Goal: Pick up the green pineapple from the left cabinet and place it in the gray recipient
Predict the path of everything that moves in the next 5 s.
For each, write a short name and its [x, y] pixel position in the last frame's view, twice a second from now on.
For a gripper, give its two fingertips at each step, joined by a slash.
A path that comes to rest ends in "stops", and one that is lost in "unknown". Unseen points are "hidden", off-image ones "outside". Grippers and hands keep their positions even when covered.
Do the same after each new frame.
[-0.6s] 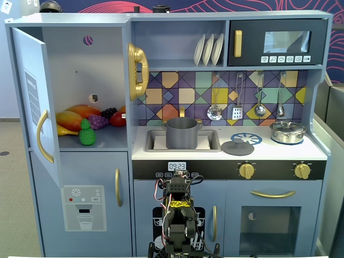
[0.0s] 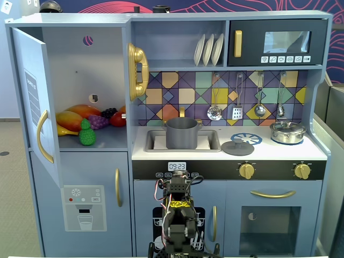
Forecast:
green toy pineapple: [87, 133] [87, 133] [87, 133] [88, 132] [90, 130] [92, 128] [140, 113] [171, 113] hidden hidden [181, 135]
black robot gripper: [177, 178]/[181, 178] [140, 164]/[150, 161] [102, 149]/[118, 143] [87, 141]/[104, 135] [85, 137]/[103, 132] [84, 133]/[101, 130] [131, 116]/[148, 115] [164, 113]/[180, 112] [169, 114]/[188, 115] [174, 123]/[193, 125] [176, 161]/[182, 161]

